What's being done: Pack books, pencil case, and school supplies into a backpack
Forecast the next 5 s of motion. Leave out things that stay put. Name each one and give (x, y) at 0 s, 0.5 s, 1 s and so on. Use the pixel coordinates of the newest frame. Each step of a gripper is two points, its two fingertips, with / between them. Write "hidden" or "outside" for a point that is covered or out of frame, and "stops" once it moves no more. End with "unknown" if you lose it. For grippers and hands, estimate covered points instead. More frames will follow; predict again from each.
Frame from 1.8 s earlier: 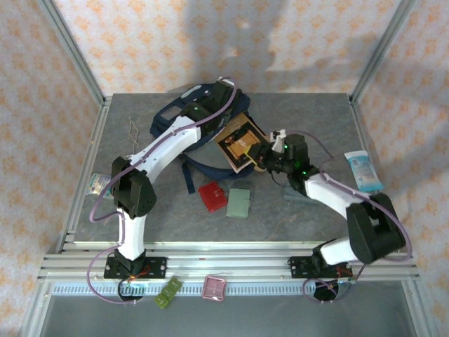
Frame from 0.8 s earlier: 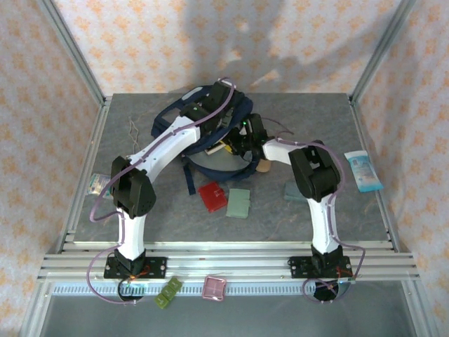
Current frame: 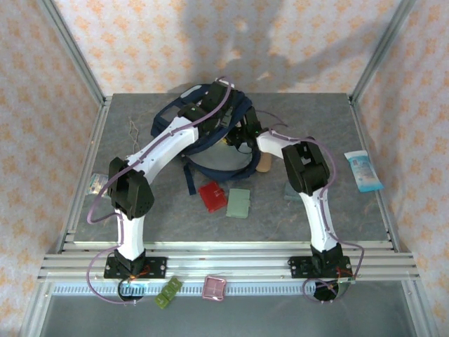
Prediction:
navy blue backpack: (208, 131) (212, 130) (217, 128) (218, 127) (218, 127) (218, 127) (221, 124) stops
tan glasses case: (265, 155) (273, 148) (281, 141) (284, 138) stops
robot's left gripper: (227, 106)/(227, 106) (232, 109)/(232, 109) (253, 112)/(257, 111) (205, 123)/(220, 119) (193, 160)/(204, 152) (196, 157)/(207, 148) (203, 147)/(203, 147) (208, 140)/(208, 140) stops
robot's right gripper: (212, 135)/(215, 137) (233, 149)/(240, 151) (247, 167)/(253, 169) (235, 173)/(242, 173) (232, 171)/(239, 171) (232, 170)/(238, 170) (229, 173)/(234, 173) (214, 168)/(221, 167) (210, 162)/(217, 161) (212, 158)/(212, 158) (211, 157)/(212, 157)

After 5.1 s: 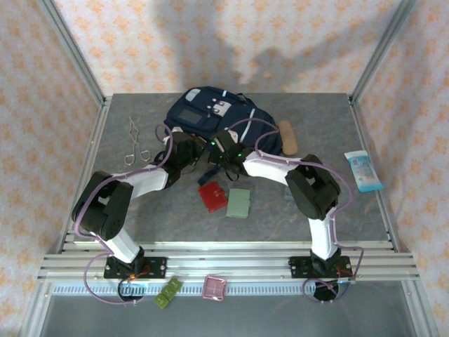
navy blue backpack: (223, 122) (223, 123) (224, 124) (221, 126) (214, 126) stops
robot's left gripper: (210, 139)/(211, 139) (211, 142)/(211, 141) (209, 144)/(210, 144) (199, 137)/(199, 137) (186, 132)/(195, 124) (198, 169)/(210, 160) (213, 164)/(214, 163) (209, 161)/(209, 161) (209, 160)/(209, 160) (212, 161)/(212, 161) (213, 161)/(213, 161)
robot's right gripper: (211, 157)/(211, 157) (219, 164)/(219, 164) (243, 166)/(243, 166) (245, 168)/(245, 168) (217, 174)/(217, 174) (213, 176)/(213, 176) (214, 176)/(214, 176) (242, 175)/(242, 175) (215, 178)/(223, 176) (210, 180)/(217, 179) (215, 176)/(215, 176)

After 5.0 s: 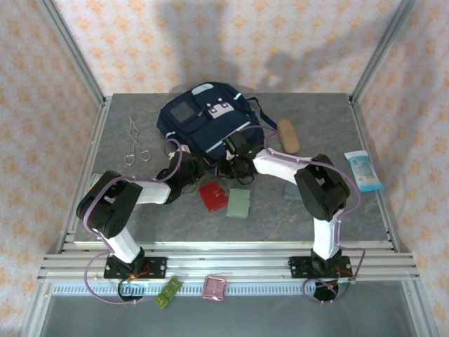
navy blue backpack: (211, 127) (212, 128) (214, 126) (224, 129) stops
robot's left gripper: (213, 161)/(213, 161) (212, 159)/(212, 159) (211, 149)/(211, 149) (189, 132)/(196, 126) (188, 160)/(198, 151) (200, 159)/(200, 158) (196, 155)/(196, 155) (185, 139)/(186, 138) (180, 144)/(189, 135) (201, 161)/(210, 151) (208, 156)/(208, 156)
robot's right gripper: (215, 176)/(215, 176) (243, 170)/(243, 170) (241, 168)/(241, 168) (203, 174)/(203, 174) (198, 176)/(198, 176) (200, 178)/(200, 178) (239, 174)/(239, 174) (230, 172)/(230, 172) (211, 172)/(211, 172) (210, 172)/(210, 172) (214, 174)/(214, 174)

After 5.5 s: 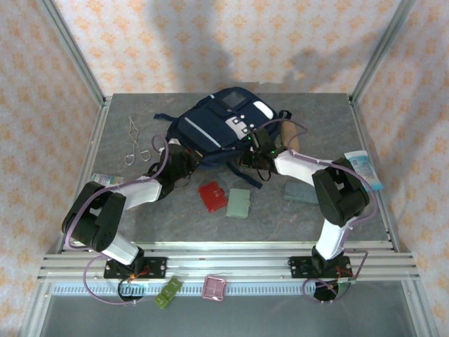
navy blue backpack: (225, 128) (231, 127) (236, 134) (233, 138) (232, 139) (232, 139) (230, 139) stops
tan glasses case: (290, 138) (291, 139) (297, 143) stops
robot's left gripper: (204, 153)/(204, 153) (207, 145)/(207, 145) (188, 135)/(193, 132) (198, 146)/(209, 140) (214, 158)/(225, 153) (216, 160)/(227, 156) (218, 160)/(228, 156) (218, 159)/(228, 155) (216, 147)/(227, 145) (239, 158)/(241, 158) (210, 145)/(221, 142)
robot's right gripper: (241, 160)/(241, 160) (245, 158)/(245, 158) (225, 177)/(231, 175) (249, 155)/(259, 157) (252, 165)/(262, 171) (256, 162)/(262, 169) (256, 163)/(262, 171) (259, 163)/(259, 163) (263, 152)/(263, 152) (262, 147)/(262, 147) (261, 145)/(261, 145)

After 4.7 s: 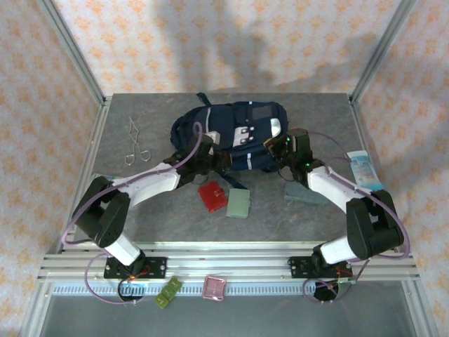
navy blue backpack: (230, 136) (230, 136) (228, 135) (229, 136) (230, 136) (229, 136) (225, 130) stops
robot's left gripper: (230, 158)/(236, 157) (214, 152)/(225, 147) (219, 156)/(225, 153) (218, 153)/(218, 153) (207, 150)/(207, 150) (186, 146)/(186, 146) (199, 144)/(199, 144) (194, 150)/(203, 144) (189, 148)/(200, 142) (189, 150)/(200, 144) (192, 153)/(202, 147)
robot's right gripper: (262, 145)/(262, 145) (260, 144)/(260, 144) (259, 144)/(259, 144) (259, 148)/(259, 148) (259, 150)/(259, 150) (260, 150)/(260, 150) (256, 137)/(262, 141) (228, 145)/(235, 147) (217, 150)/(222, 153) (215, 144)/(220, 148) (217, 144)/(217, 144)

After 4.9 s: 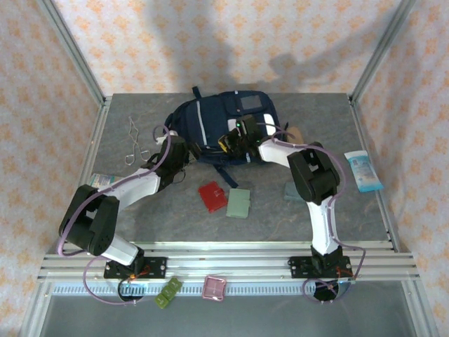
robot's left gripper: (192, 152)/(202, 146) (189, 149)/(200, 143) (187, 130)/(200, 126) (194, 149)/(206, 148) (195, 143)/(208, 143) (197, 141)/(208, 142) (198, 150)/(210, 151) (205, 148)/(205, 148) (196, 148)/(196, 148) (200, 152)/(201, 152) (218, 162)/(218, 162)
robot's right gripper: (217, 145)/(218, 146) (217, 143)/(217, 143) (223, 131)/(223, 131) (225, 130)/(225, 130) (223, 127)/(223, 127) (223, 128)/(223, 128) (222, 127)/(222, 127) (222, 126)/(222, 126) (223, 131)/(223, 131) (223, 129)/(223, 129) (228, 129)/(234, 132)

